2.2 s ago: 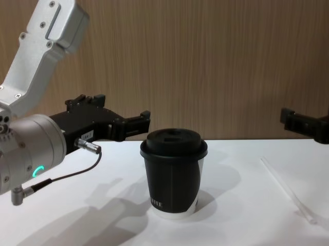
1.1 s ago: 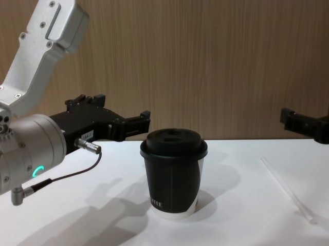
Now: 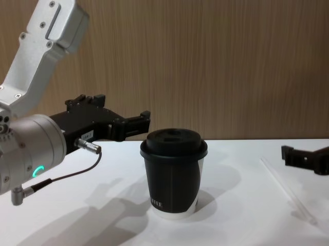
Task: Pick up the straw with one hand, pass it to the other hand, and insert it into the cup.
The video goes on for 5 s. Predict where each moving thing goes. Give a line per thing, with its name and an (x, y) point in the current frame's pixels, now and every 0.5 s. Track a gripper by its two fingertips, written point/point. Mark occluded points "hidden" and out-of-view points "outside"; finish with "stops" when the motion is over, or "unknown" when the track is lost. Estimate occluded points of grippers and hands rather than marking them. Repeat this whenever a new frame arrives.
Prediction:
white plastic straw: (287, 189) (287, 189) (287, 189) (287, 189) (287, 189) (287, 189) (287, 189) (287, 189) (287, 189) (283, 188) (278, 176)
right gripper: (284, 152)/(328, 144) (282, 166)/(326, 158) (279, 180)/(324, 172) (280, 187)/(324, 179) (281, 192)/(325, 184) (286, 193)/(320, 187) (291, 194)/(314, 189) (292, 195)/(309, 191) (292, 196)/(305, 192) (293, 196)/(301, 194) (296, 188)/(300, 186)

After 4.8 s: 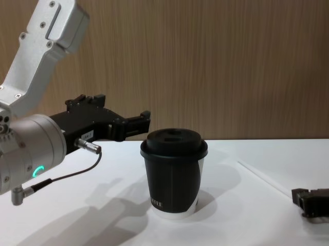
white plastic straw: (276, 187) (281, 161) (270, 116) (260, 71) (250, 26) (230, 23) (210, 19) (194, 16) (192, 17) stops
left gripper: (147, 116)/(101, 99) (147, 116)/(101, 99) (147, 116)/(101, 99) (147, 116)/(101, 99) (147, 116)/(101, 99) (147, 111)/(101, 96) (147, 105)/(101, 92) (146, 92)/(101, 81) (145, 46)/(105, 41) (143, 0)/(109, 0) (146, 0)/(114, 0)
right gripper: (295, 197)/(298, 195) (299, 175)/(302, 173) (287, 130)/(291, 128) (276, 85)/(280, 83) (265, 40)/(268, 37) (243, 34)/(246, 32) (220, 28)/(224, 26) (202, 24)/(205, 22) (201, 24)/(204, 22) stops

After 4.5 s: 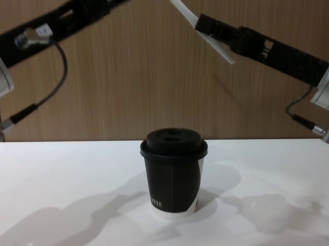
white plastic straw: (191, 17) (191, 17) (191, 17) (191, 17) (191, 17) (191, 17) (191, 17) (190, 17) (186, 19) (177, 23) (172, 28)
left gripper: (143, 0)/(109, 0) (146, 0)/(114, 0) (149, 0)/(119, 0) (152, 0)/(123, 0) (157, 0)/(132, 0) (163, 0)/(141, 0) (164, 0)/(151, 0) (158, 0)/(153, 0) (153, 0)/(148, 0) (147, 0)/(143, 0) (147, 0)/(142, 0)
right gripper: (199, 24)/(202, 22) (199, 23)/(202, 21) (199, 23)/(202, 21) (199, 23)/(202, 21) (199, 23)/(202, 21) (199, 23)/(202, 21) (199, 23)/(202, 21) (199, 23)/(202, 21) (196, 22)/(203, 22) (190, 19)/(204, 23) (186, 17)/(205, 24)

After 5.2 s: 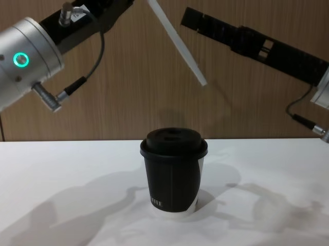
white plastic straw: (171, 31) (160, 38) (153, 46) (155, 55) (157, 62) (159, 66) (162, 70) (165, 75) (165, 81) (167, 104) (169, 121)
left gripper: (147, 0)/(142, 0) (146, 0)/(142, 0) (147, 2)/(142, 2) (150, 12)/(145, 12) (154, 21)/(149, 20) (157, 27)/(152, 27) (161, 35)/(155, 34) (165, 47)/(160, 46) (167, 59)/(161, 59) (173, 65)/(153, 67) (178, 60)/(142, 65)

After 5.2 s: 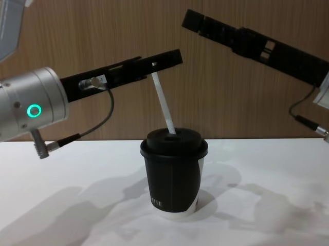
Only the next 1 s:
left gripper: (179, 56)/(139, 63) (174, 55)/(130, 63) (171, 55)/(126, 63)
right gripper: (187, 18)/(207, 25) (206, 42)/(230, 43) (221, 58)/(248, 56)

